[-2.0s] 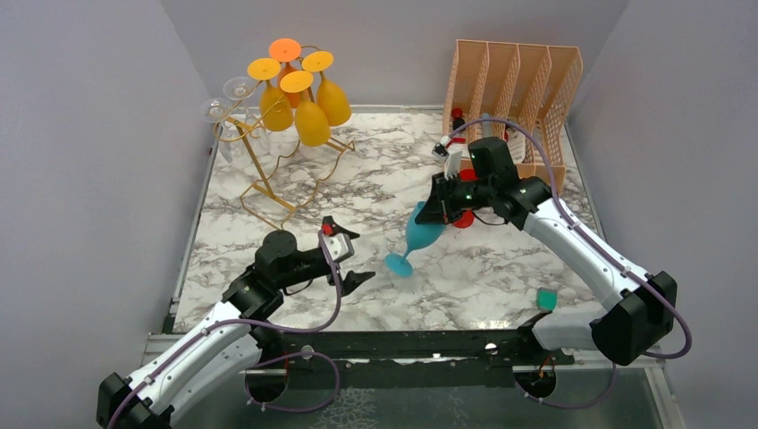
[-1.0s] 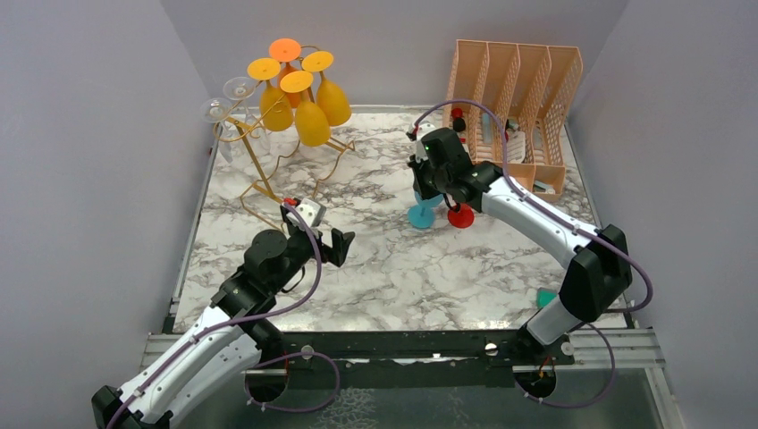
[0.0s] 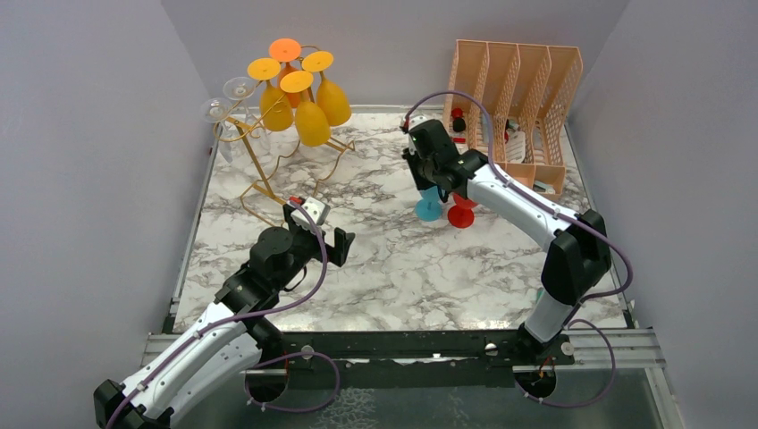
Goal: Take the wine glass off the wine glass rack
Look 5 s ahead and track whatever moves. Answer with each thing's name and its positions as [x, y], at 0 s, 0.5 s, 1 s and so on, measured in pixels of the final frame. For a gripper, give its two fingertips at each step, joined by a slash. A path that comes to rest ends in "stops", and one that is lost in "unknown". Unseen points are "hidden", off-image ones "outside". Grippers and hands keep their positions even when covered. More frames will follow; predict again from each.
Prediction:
robot's left gripper: [321, 215]/[353, 233] [322, 217]/[354, 234] [335, 218]/[365, 236] [349, 200]/[379, 217] [339, 152]/[370, 163] [294, 86]/[327, 89] [274, 90]/[305, 84] [275, 96]/[300, 87] [282, 86]/[294, 79] [281, 91]/[293, 82] [283, 87]/[296, 76]
robot's right gripper: [415, 179]/[421, 177] [415, 173]/[425, 168] [416, 203]/[431, 197] [419, 223]/[434, 217] [419, 226]/[434, 221] [420, 224]/[435, 219] [418, 228]/[432, 222] [416, 230]/[429, 222] stops

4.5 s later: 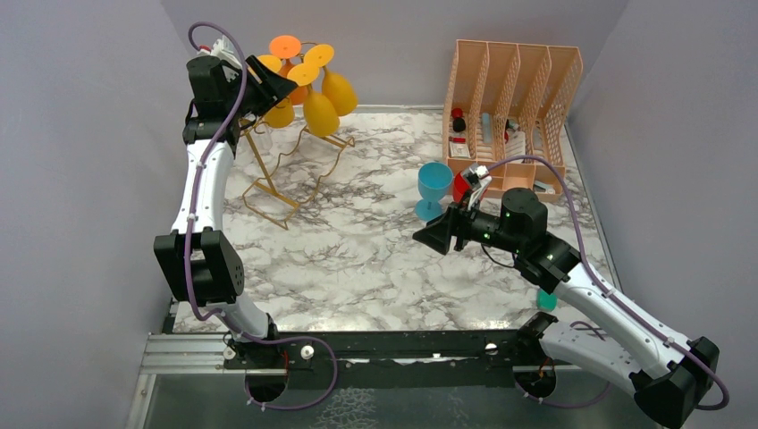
yellow wine glass: [316, 104] [314, 106] [312, 108] [307, 105] [298, 94] [296, 93] [300, 94] [304, 95] [306, 97] [308, 101] [318, 107]
robot's left gripper: [281, 91]/[293, 82] [283, 87]/[296, 76] [286, 85]/[294, 76] [286, 83]/[291, 77] [288, 75]/[289, 74] [290, 74]/[290, 74] [293, 75]/[293, 75] [295, 75]/[295, 75] [297, 76]/[297, 76] [297, 75]/[297, 75] [306, 91]/[306, 91]

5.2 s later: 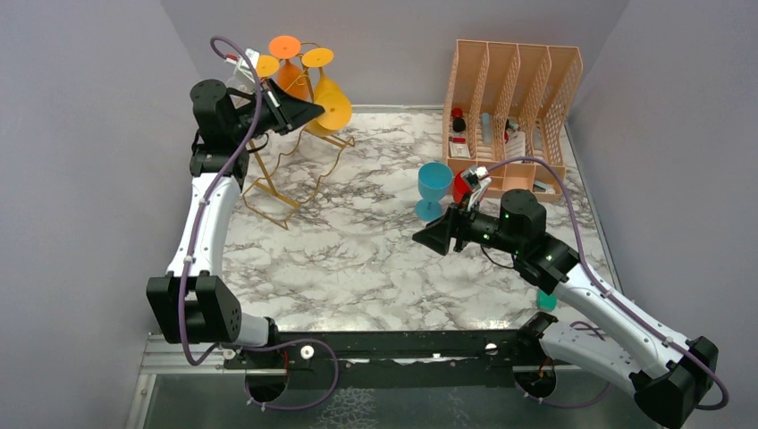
yellow wine glass: [328, 113] [371, 196] [380, 225] [391, 237] [390, 239] [389, 238] [388, 240] [390, 242] [394, 244] [401, 248] [403, 250]
robot's left gripper: [322, 106]/[322, 106] [364, 182]/[364, 182] [373, 225]/[373, 225] [384, 238]/[384, 238] [380, 250]/[384, 256] [390, 254]/[390, 254] [379, 269]/[379, 270] [375, 284]/[375, 284] [375, 287]/[375, 287] [374, 289]/[374, 289] [374, 287]/[372, 294]
robot's right gripper: [414, 235]/[425, 226] [417, 232]/[428, 222] [403, 240]/[408, 235] [399, 240]/[399, 240] [398, 240]/[398, 240] [397, 246]/[398, 242] [409, 220]/[421, 208] [397, 212]/[409, 205] [394, 226]/[397, 223] [397, 231]/[397, 230] [399, 236]/[399, 236]

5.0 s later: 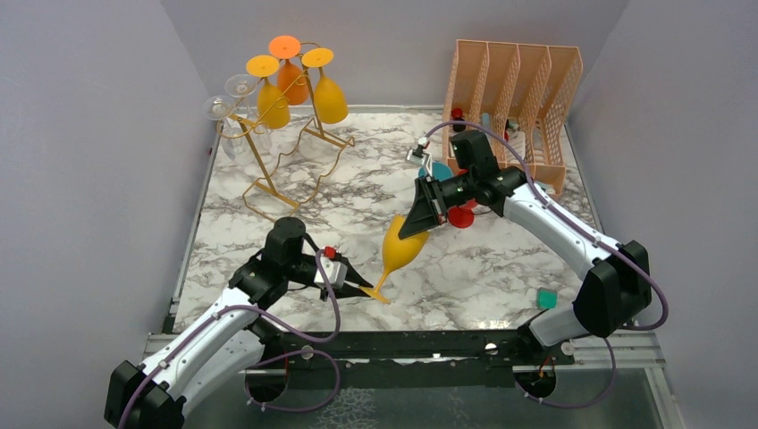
yellow wine glass: [402, 250] [419, 246] [446, 238] [478, 229] [497, 228] [502, 214] [503, 208] stops
robot's left gripper: [374, 287]/[373, 293] [376, 270]/[369, 307] [360, 236]/[373, 272] [334, 218]/[361, 241] stops
robot's right gripper: [399, 235]/[399, 235] [403, 240]/[403, 240] [436, 231]/[437, 230] [467, 218]/[468, 218] [484, 218]/[485, 218] [495, 211]/[495, 211] [492, 198]/[493, 198] [492, 198]/[494, 198] [491, 193]/[496, 193] [490, 184]/[494, 185] [461, 191]/[468, 191]

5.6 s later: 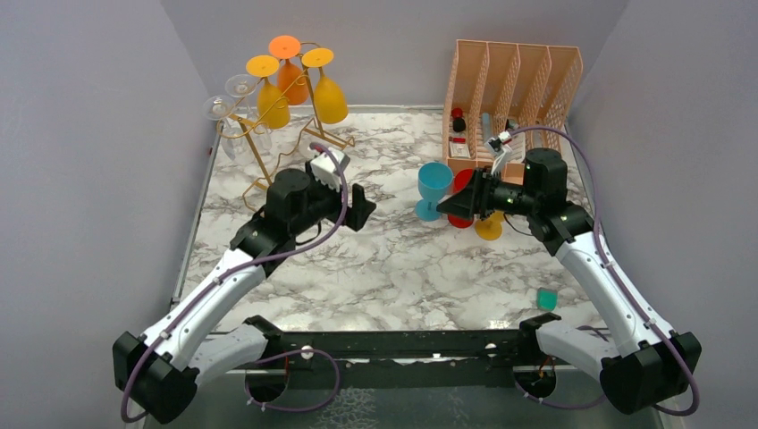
yellow wine glass: [327, 91] [327, 91] [327, 91] [327, 91] [324, 90] [322, 90] [323, 90] [327, 87] [328, 81] [332, 88] [368, 136]
robot's left gripper: [345, 187]/[375, 204] [320, 83]/[354, 87] [297, 61]/[325, 55] [297, 63]/[318, 56] [305, 62]/[316, 57] [308, 57]/[313, 54] [313, 57]/[316, 55] [317, 54]/[319, 53] [320, 50]/[321, 49] [329, 63]/[329, 63] [368, 113]/[368, 113]

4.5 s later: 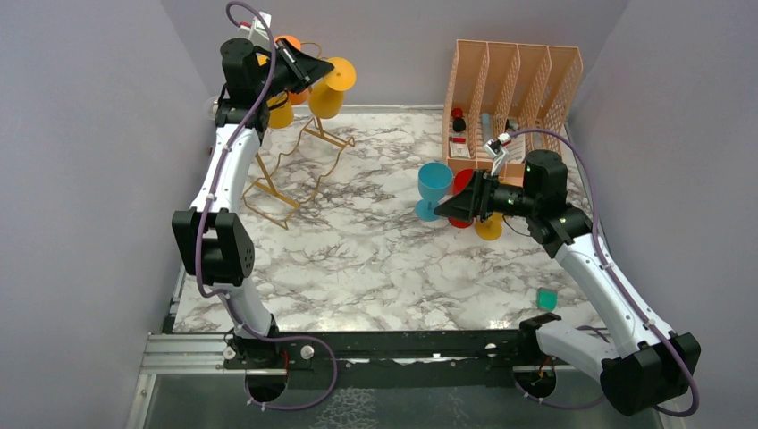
yellow wine glass: [332, 88] [368, 136] [379, 192] [388, 218] [391, 222] [392, 220] [391, 215] [381, 230] [386, 231] [388, 239] [396, 245]
robot's left gripper: [329, 64]/[330, 63] [369, 117]/[370, 117] [381, 180]/[381, 180] [391, 209]/[391, 209] [386, 213]/[393, 219] [384, 226]/[387, 228] [393, 230]/[394, 230] [382, 256]/[382, 256] [374, 275]/[374, 275] [372, 284]/[372, 284] [372, 287]/[372, 287]
robot's right gripper: [436, 209]/[443, 207] [435, 206]/[442, 205] [430, 207]/[433, 205] [402, 224]/[404, 223] [403, 224]/[403, 224] [403, 225]/[403, 224] [404, 227]/[404, 226] [411, 215]/[417, 210] [411, 211]/[420, 206] [396, 210]/[404, 205] [399, 225]/[399, 223]

